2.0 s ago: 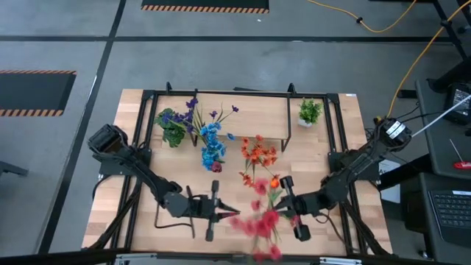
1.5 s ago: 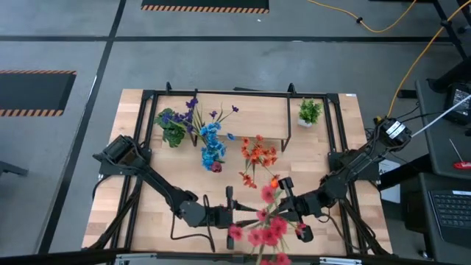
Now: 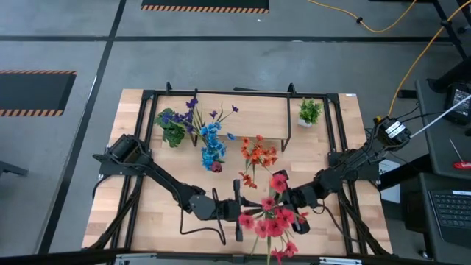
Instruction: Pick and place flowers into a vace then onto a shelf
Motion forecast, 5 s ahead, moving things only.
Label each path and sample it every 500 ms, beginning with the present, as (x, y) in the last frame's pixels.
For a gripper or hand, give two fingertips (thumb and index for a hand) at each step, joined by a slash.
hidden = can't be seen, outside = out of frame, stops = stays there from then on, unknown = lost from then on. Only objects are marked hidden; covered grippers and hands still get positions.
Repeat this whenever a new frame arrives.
pink-red flower bunch: (273, 217) (273, 215) (276, 207) (281, 197) (286, 196) (296, 194) (307, 192) (313, 184) (314, 166) (310, 147) (302, 139)
robot's left gripper: (266, 207)/(266, 208) (261, 207)/(262, 208) (258, 202)/(258, 203) (261, 199)/(262, 200) (262, 196)/(263, 196) (261, 197)/(261, 201) (248, 206)/(249, 215) (243, 212)/(243, 212) (246, 210)/(246, 210) stops
robot's right gripper: (268, 211)/(267, 210) (266, 216)/(263, 207) (265, 211)/(261, 201) (263, 205)/(260, 195) (262, 202)/(261, 197) (262, 200)/(262, 200) (275, 205)/(275, 205) (292, 185)/(292, 185) (289, 167)/(289, 167) (283, 155)/(283, 155) (274, 149)/(274, 149)

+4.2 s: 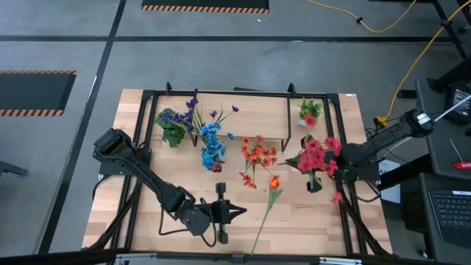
pink-red flower bunch: (315, 158) (307, 143) (299, 138) (290, 139) (282, 140) (273, 141) (275, 143) (280, 146) (272, 145) (266, 144) (269, 142)
orange flower bunch: (257, 158) (257, 158) (257, 158) (256, 158) (255, 158) (253, 158) (249, 157) (244, 155) (240, 155) stops
robot's right gripper: (287, 162)/(287, 162) (280, 153)/(280, 153) (272, 149)/(272, 149) (266, 150)/(266, 150) (260, 149)/(260, 149) (257, 150)/(257, 150) (257, 152)/(256, 150) (256, 154)/(256, 149) (248, 155)/(248, 149) (253, 155)/(252, 150) (260, 153)/(260, 147)

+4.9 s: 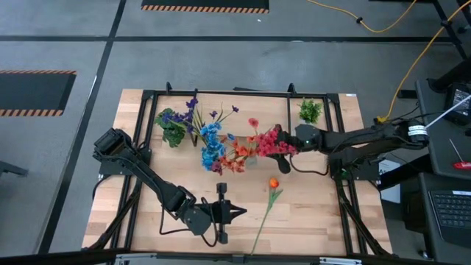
pink-red flower bunch: (269, 143) (268, 141) (271, 144) (274, 147) (274, 148) (274, 149) (274, 149) (274, 149) (274, 150) (275, 151) (277, 153)
robot's left gripper: (247, 210)/(247, 210) (247, 210)/(247, 210) (246, 210)/(246, 210) (244, 214)/(244, 214) (237, 225)/(237, 225) (223, 246)/(223, 247) (212, 249)/(212, 249) (205, 251)/(205, 251) (201, 252)/(201, 252) stops
robot's right gripper: (259, 154)/(258, 148) (267, 150)/(267, 145) (279, 160)/(279, 157) (286, 175)/(286, 174) (283, 201)/(283, 201) (275, 226)/(275, 226) (274, 221)/(274, 221) (267, 216)/(271, 214) (267, 213)/(275, 211) stops

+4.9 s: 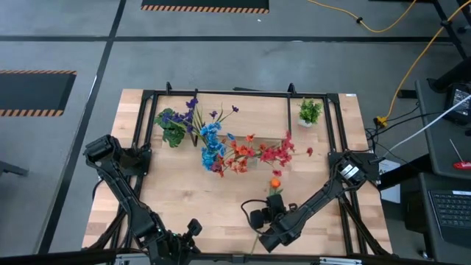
orange tulip: (270, 205) (271, 205) (271, 204) (270, 204) (271, 206) (272, 209) (269, 210) (262, 209) (258, 206) (255, 193) (250, 178)
robot's left gripper: (200, 252)/(200, 252) (200, 252)/(200, 252) (200, 252)/(200, 252) (200, 252)/(200, 252) (198, 250)/(198, 250) (205, 245)/(205, 245) (217, 232)/(217, 232) (219, 240)/(218, 240) (226, 233)/(226, 233) (229, 227)/(229, 227) (227, 225)/(227, 225)
robot's right gripper: (266, 209)/(271, 208) (269, 208)/(274, 207) (270, 206)/(274, 206) (274, 207)/(275, 207) (274, 213)/(274, 213) (273, 214)/(273, 214) (283, 215)/(283, 215) (268, 229)/(268, 229) (261, 205)/(261, 205) (251, 185)/(251, 185) (248, 175)/(248, 175)

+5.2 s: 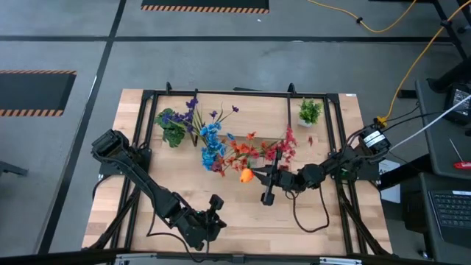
orange tulip: (249, 172) (250, 169) (251, 161) (249, 155) (249, 155) (249, 152) (246, 152) (253, 156) (257, 158) (256, 156) (254, 155)
human hand: outside outside outside (25, 196)/(27, 201) (60, 128)/(59, 134) (24, 37)/(22, 41) outside outside outside outside outside
robot's right gripper: (249, 171)/(249, 171) (249, 167)/(249, 167) (249, 157)/(249, 157) (249, 152)/(249, 152) (250, 153)/(250, 153) (250, 151)/(251, 149) (249, 151)/(249, 150) (250, 154)/(254, 148) (251, 154)/(256, 148) (253, 151)/(253, 151) (251, 151)/(251, 151)

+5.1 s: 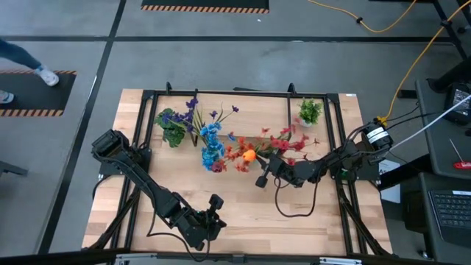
robot's right gripper: (251, 151)/(251, 151) (250, 152)/(251, 150) (249, 153)/(251, 149) (248, 154)/(251, 149) (248, 155)/(251, 151) (251, 157)/(254, 153) (247, 155)/(250, 151) (244, 155)/(247, 151) (246, 158)/(249, 154) (249, 164)/(251, 160) (252, 162)/(254, 157)

